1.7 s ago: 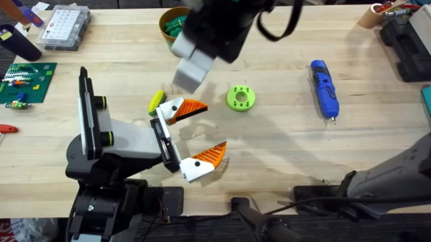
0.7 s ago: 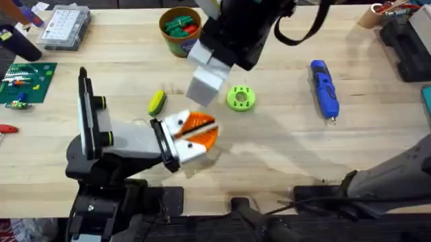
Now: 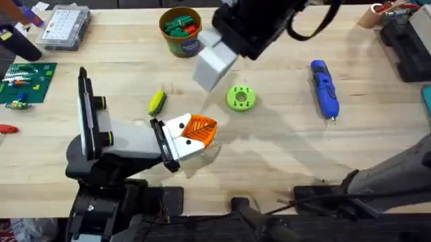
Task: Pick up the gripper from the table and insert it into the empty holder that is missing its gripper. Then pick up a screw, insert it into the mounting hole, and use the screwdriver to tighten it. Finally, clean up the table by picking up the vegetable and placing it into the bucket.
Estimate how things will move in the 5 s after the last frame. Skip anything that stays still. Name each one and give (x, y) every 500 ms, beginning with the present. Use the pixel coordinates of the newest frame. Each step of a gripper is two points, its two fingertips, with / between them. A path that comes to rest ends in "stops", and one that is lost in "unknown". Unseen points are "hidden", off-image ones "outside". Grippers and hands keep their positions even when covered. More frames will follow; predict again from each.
blue electric screwdriver: (325, 90) (325, 90) (325, 90) (325, 90) (325, 90) (325, 90) (325, 90) (325, 90) (326, 87) (333, 59) (339, 4)
right gripper: (205, 87)/(203, 79) (256, 86)/(258, 79) (298, 84)/(306, 77) (304, 78)/(324, 75) (311, 73)/(341, 72) (310, 75)/(343, 76) (304, 83)/(335, 83) (308, 83)/(333, 82) (312, 78)/(333, 79) (320, 63)/(340, 65) outside

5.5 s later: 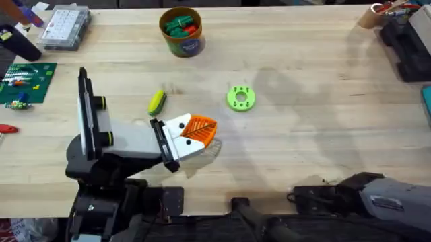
blue electric screwdriver: hidden hidden (215, 4) (209, 12) (197, 22) (185, 33) (177, 40) (172, 42) (169, 48) (166, 53) (165, 53)
right gripper: outside outside outside outside outside outside (165, 44)/(172, 11) (161, 50)/(166, 17) (158, 58)/(162, 25) (154, 65)/(159, 30) (154, 66)/(159, 31)

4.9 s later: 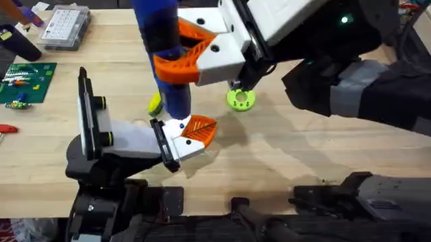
blue electric screwdriver: (166, 53) (163, 56) (162, 60) (161, 62) (162, 64) (161, 65) stops
right gripper: (154, 65)/(159, 30) (152, 69)/(156, 34) (151, 74)/(154, 38) (151, 77)/(154, 41) (152, 79)/(154, 43) (152, 80)/(154, 44) (151, 79)/(153, 45) (151, 80)/(152, 46) stops

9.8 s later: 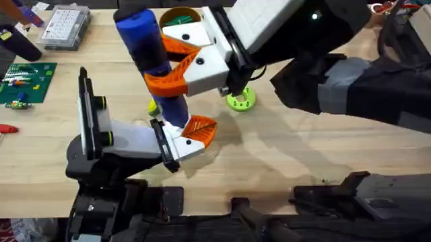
blue electric screwdriver: (154, 67) (154, 67) (154, 67) (155, 69) (155, 69) (156, 71) (161, 60) (198, 59) (243, 61) (289, 63) (295, 71)
right gripper: (145, 81)/(144, 47) (145, 81)/(144, 47) (145, 83)/(144, 48) (146, 85)/(145, 50) (147, 87)/(145, 51) (149, 90)/(147, 53) (152, 78)/(151, 40) (186, 74)/(188, 41) (229, 73)/(232, 48) (272, 71)/(276, 54) (278, 82)/(283, 65)

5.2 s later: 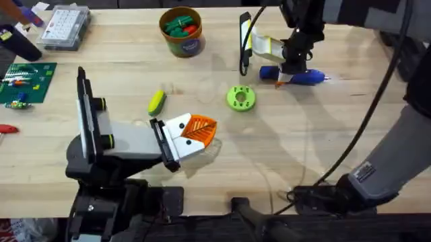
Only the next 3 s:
left gripper: (216, 121)/(217, 123) (209, 109)/(225, 139) (207, 105)/(226, 141) (207, 104)/(226, 140) (205, 103)/(226, 138) (190, 90)/(216, 117) (172, 80)/(203, 100)
right gripper: (277, 87)/(281, 69) (276, 98)/(283, 63) (272, 102)/(283, 63) (271, 103)/(283, 64) (272, 104)/(284, 65) (284, 92)/(287, 79) (293, 91)/(295, 83)

